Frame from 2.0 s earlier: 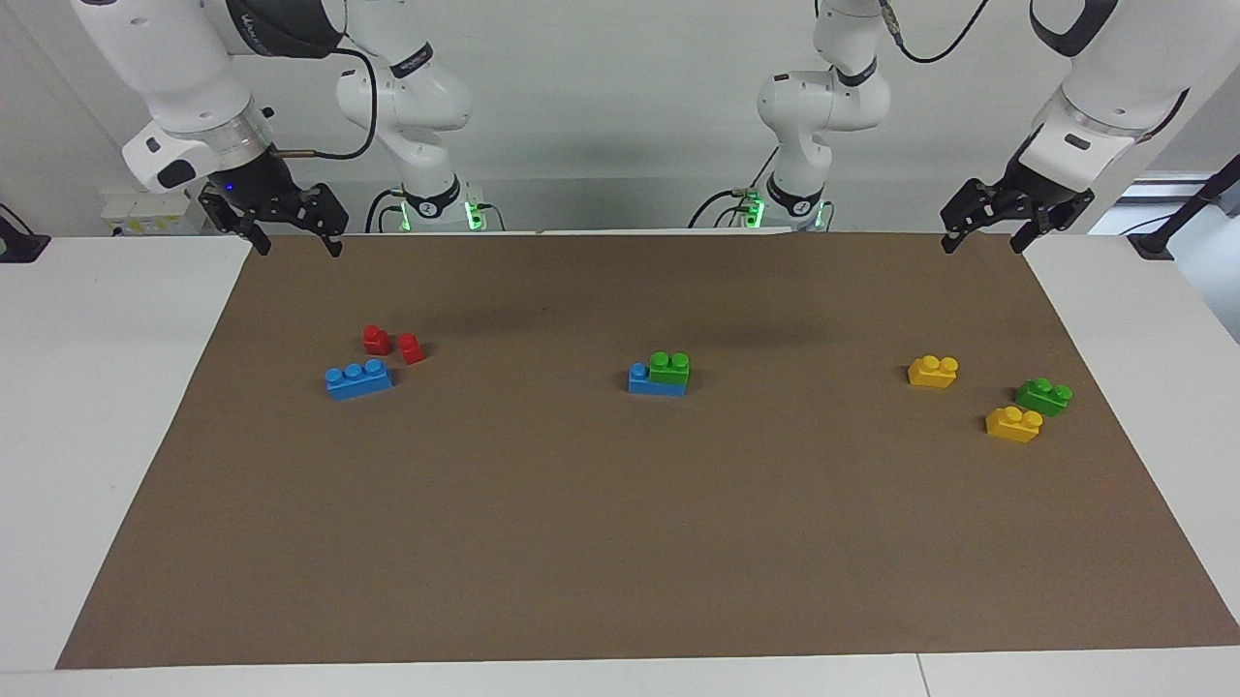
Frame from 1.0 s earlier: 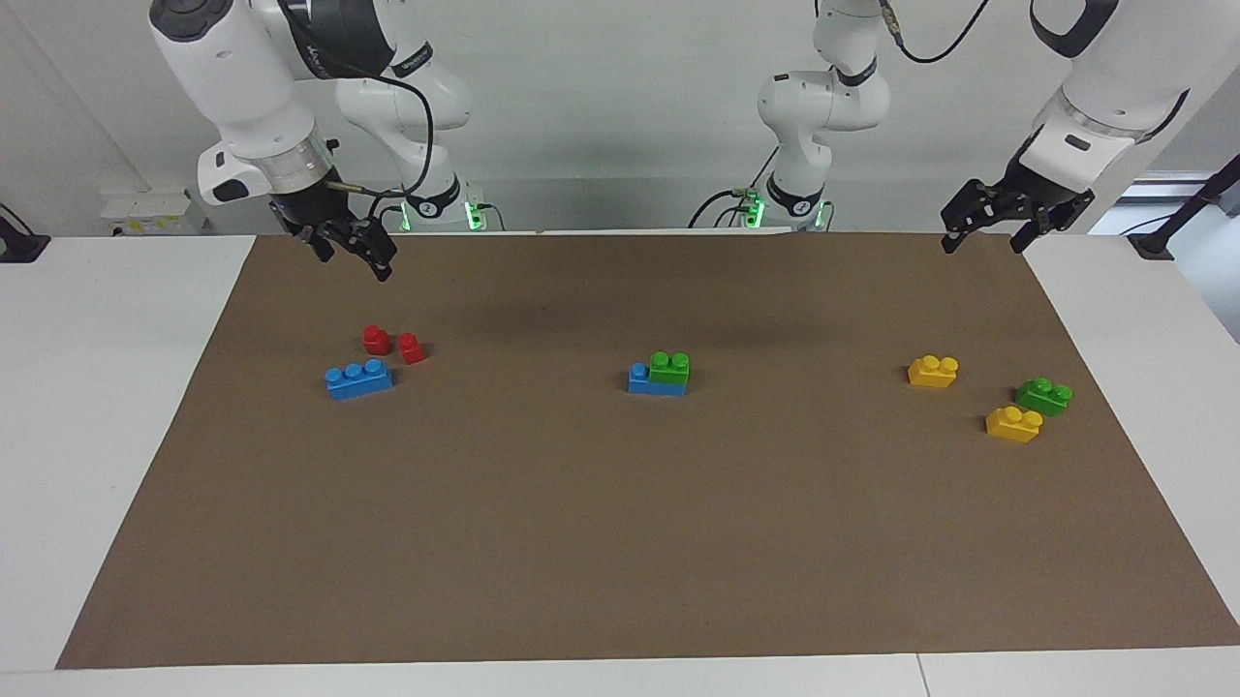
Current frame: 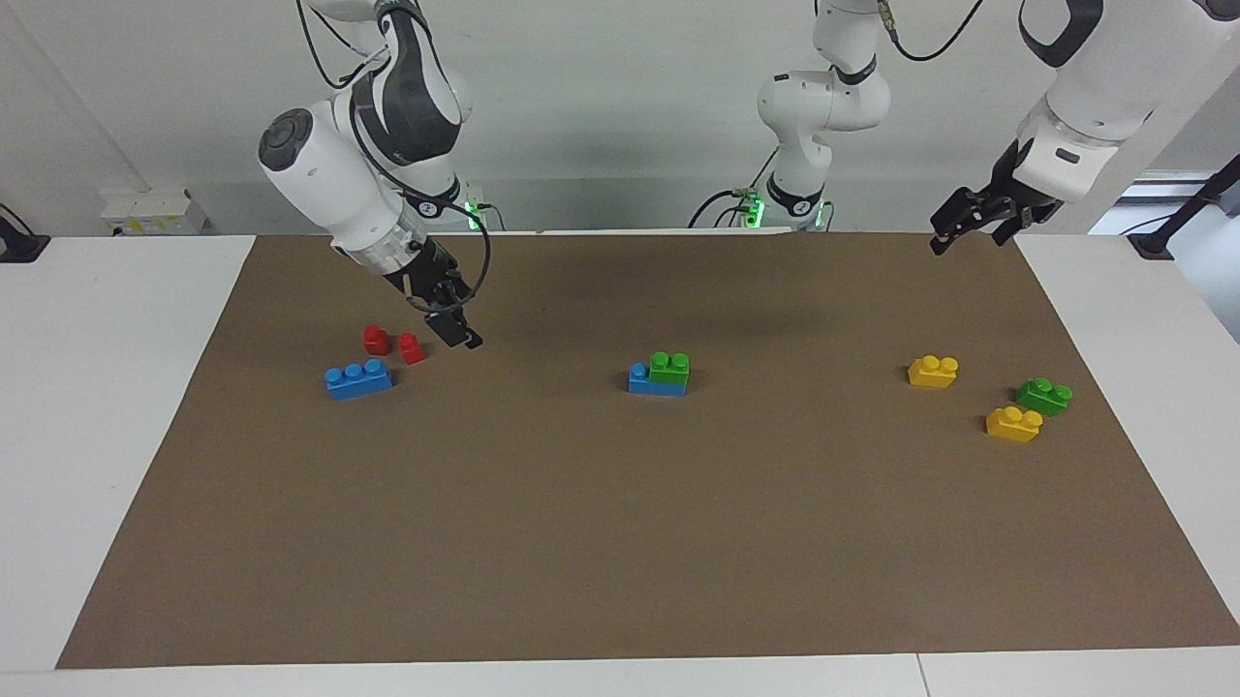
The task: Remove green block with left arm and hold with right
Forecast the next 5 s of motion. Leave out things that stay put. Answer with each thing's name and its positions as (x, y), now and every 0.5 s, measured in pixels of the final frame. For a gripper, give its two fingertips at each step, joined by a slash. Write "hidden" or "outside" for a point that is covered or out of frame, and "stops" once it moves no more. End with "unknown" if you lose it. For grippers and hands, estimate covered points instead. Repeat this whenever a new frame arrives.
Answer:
robot's left gripper: (941, 249)/(998, 240) (899, 265)/(938, 236) (861, 277)/(879, 237) (830, 283)/(833, 240) (781, 293)/(773, 250) (729, 307)/(717, 266) (698, 349)/(680, 310) (693, 370)/(675, 332) (690, 381)/(672, 342) (690, 396)/(677, 355) (695, 396)/(683, 354)
robot's right gripper: (469, 300)/(476, 343) (498, 316)/(507, 357) (519, 316)/(525, 359) (548, 323)/(549, 367) (572, 334)/(572, 376) (587, 343)/(585, 386) (603, 354)/(601, 395) (621, 353)/(619, 394) (631, 353)/(629, 395) stops

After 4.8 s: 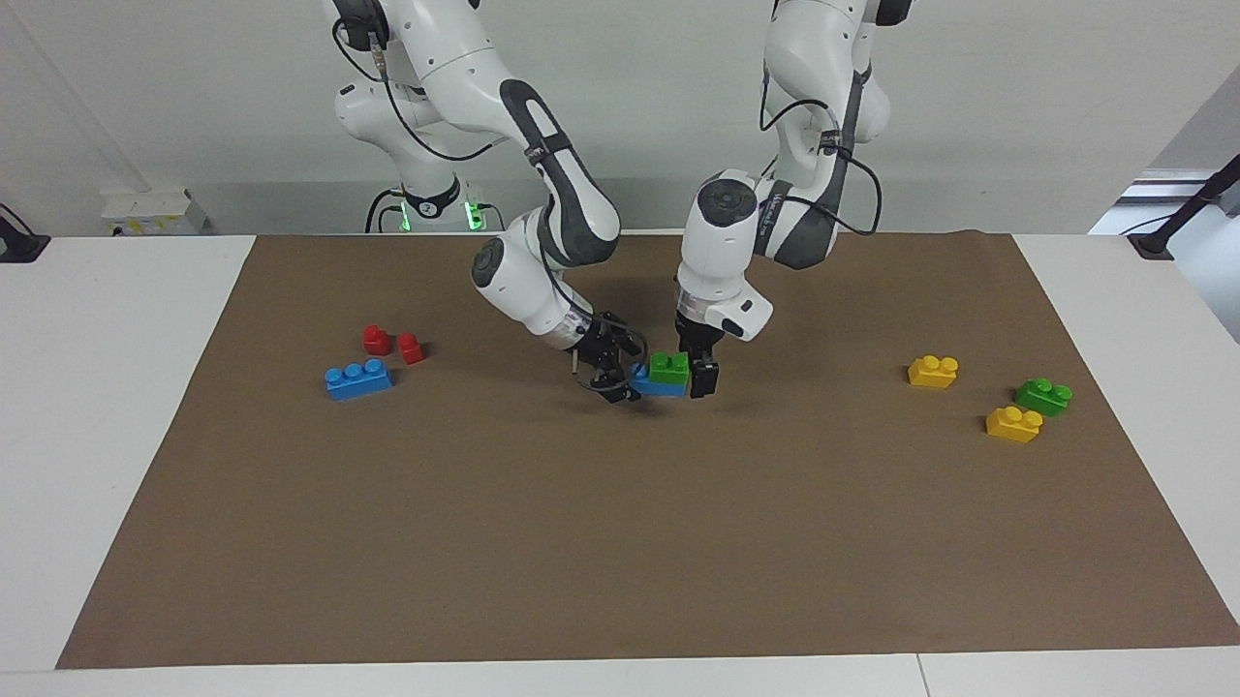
green block: (668, 368) (668, 368) (670, 366) (670, 369) (682, 368) (698, 365) (749, 364) (829, 371) (866, 383) (901, 406) (914, 423)
blue block: (657, 381) (657, 381) (658, 381) (659, 384) (659, 386) (660, 387) (647, 392) (564, 401) (486, 408) (423, 411) (413, 410)
robot's left gripper: (697, 396)/(685, 354) (693, 396)/(682, 353) (692, 396)/(681, 354) (686, 392)/(678, 357) (683, 384)/(679, 368) (700, 380)/(695, 363) (763, 368)/(754, 351) (852, 383)/(845, 366) (894, 394)/(891, 376) (922, 420)/(921, 404) (938, 440)/(938, 423)
robot's right gripper: (639, 356)/(638, 398) (637, 359)/(636, 400) (642, 375)/(642, 390) (643, 376)/(643, 391) (641, 380)/(640, 395) (644, 382)/(643, 397) (639, 384)/(638, 400) (541, 396)/(541, 413) (439, 408)/(437, 426) (409, 407)/(405, 424) (398, 407)/(395, 423)

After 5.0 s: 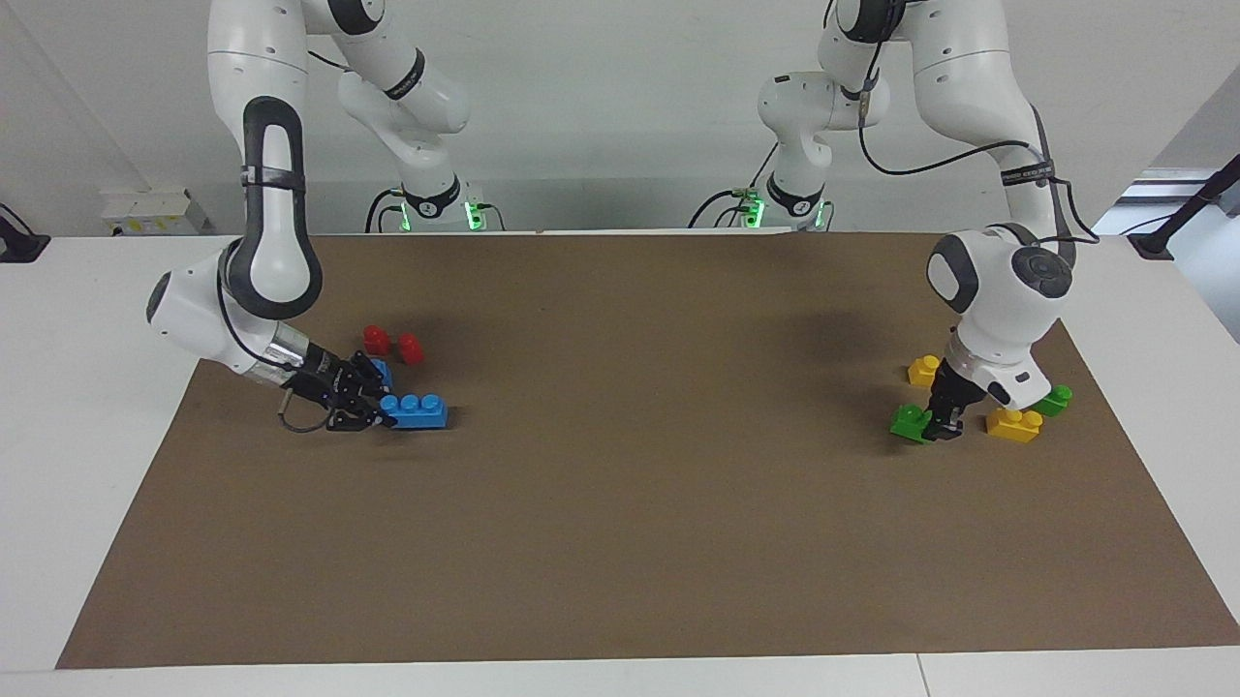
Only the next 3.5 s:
robot's left gripper: (940, 441)/(940, 424) (937, 447)/(939, 432) (934, 457)/(941, 420) (938, 432)/(952, 393) (934, 379)/(970, 351) (938, 319)/(991, 306) (946, 273)/(1006, 265) (944, 254)/(1005, 249)
robot's right gripper: (398, 407)/(394, 423) (396, 407)/(393, 423) (395, 397)/(387, 431) (366, 371)/(360, 415) (310, 293)/(331, 323) (255, 242)/(310, 256) (262, 227)/(328, 225) (267, 235)/(334, 232)

